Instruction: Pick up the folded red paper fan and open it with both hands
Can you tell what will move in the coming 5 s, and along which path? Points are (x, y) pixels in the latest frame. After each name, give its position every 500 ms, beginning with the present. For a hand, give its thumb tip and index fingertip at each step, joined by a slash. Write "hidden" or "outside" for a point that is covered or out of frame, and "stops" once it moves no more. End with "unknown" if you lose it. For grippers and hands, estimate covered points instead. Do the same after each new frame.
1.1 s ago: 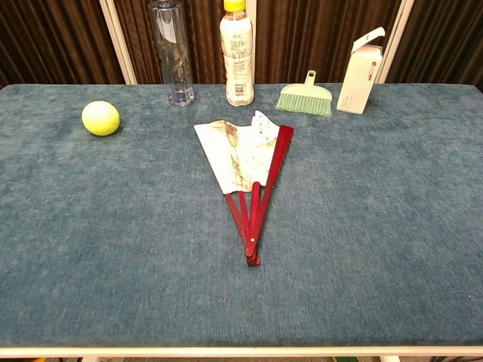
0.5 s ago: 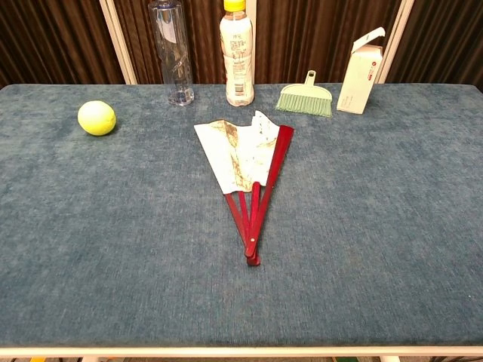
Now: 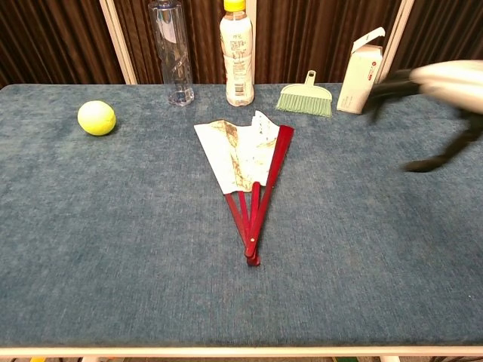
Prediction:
red paper folding fan: (246, 167) (246, 167) (246, 167) (238, 165) (234, 161) (251, 146) (233, 106) (205, 71) (177, 82) (167, 83) (180, 87)
left robot hand: outside outside outside outside outside outside outside (126, 125)/(126, 92) (165, 118)/(171, 74) (188, 121)/(175, 107) (174, 116)/(155, 108)
right robot hand: (403, 167)/(372, 121) (303, 186)/(274, 154) (276, 189)/(258, 168) (262, 181)/(254, 173) (252, 176)/(247, 169) (266, 143)/(261, 134) (249, 97)/(245, 85) (222, 61)/(217, 46) (194, 74)/(190, 60) (181, 73)/(177, 59) (190, 69)/(185, 53)

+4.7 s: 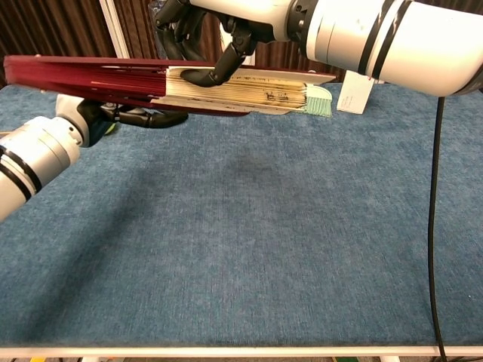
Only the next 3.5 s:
red paper folding fan: (168, 84) (189, 89) (234, 90) (257, 87) (275, 94) (267, 135) (266, 163) (273, 176)
left robot hand: (186, 115)/(169, 108) (166, 116)/(146, 108) (119, 112)/(92, 109) (109, 105)/(88, 96) (108, 109)/(97, 81) (126, 143)/(135, 60) (101, 143)/(118, 57) (68, 136)/(86, 56)
right robot hand: (182, 75)/(177, 60) (196, 66)/(190, 48) (258, 63)/(251, 44) (300, 71)/(294, 53) (342, 86)/(337, 71) (384, 142)/(352, 106) (426, 174)/(358, 96) (450, 159)/(388, 75)

